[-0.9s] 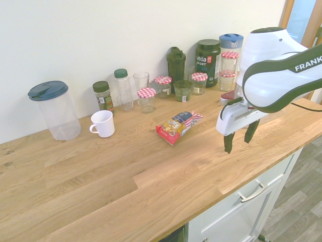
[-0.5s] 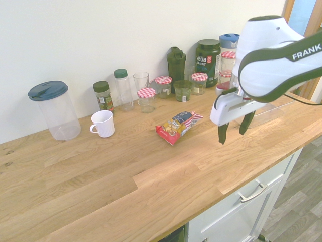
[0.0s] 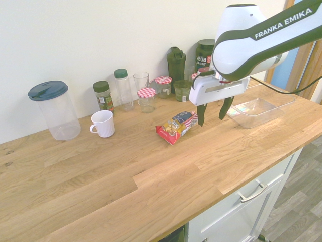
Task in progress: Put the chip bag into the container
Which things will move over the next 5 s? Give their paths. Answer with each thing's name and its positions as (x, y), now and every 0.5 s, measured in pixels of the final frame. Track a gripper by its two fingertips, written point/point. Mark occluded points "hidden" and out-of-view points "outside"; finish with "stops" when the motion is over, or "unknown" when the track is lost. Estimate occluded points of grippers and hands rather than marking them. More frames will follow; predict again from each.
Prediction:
colorful chip bag: (178, 127) (178, 127) (178, 127) (178, 126) (182, 123) (185, 119) (199, 104) (227, 93) (257, 97) (256, 103) (252, 106)
robot gripper: (201, 126)/(221, 119) (193, 118)/(212, 113) (185, 116)/(203, 112) (186, 118)/(196, 115) (193, 115)/(195, 115) (195, 115)/(197, 114) (203, 92)/(205, 92) (234, 78)/(236, 78) (264, 84)/(266, 84) (263, 92)/(265, 92) (262, 99)/(264, 99)

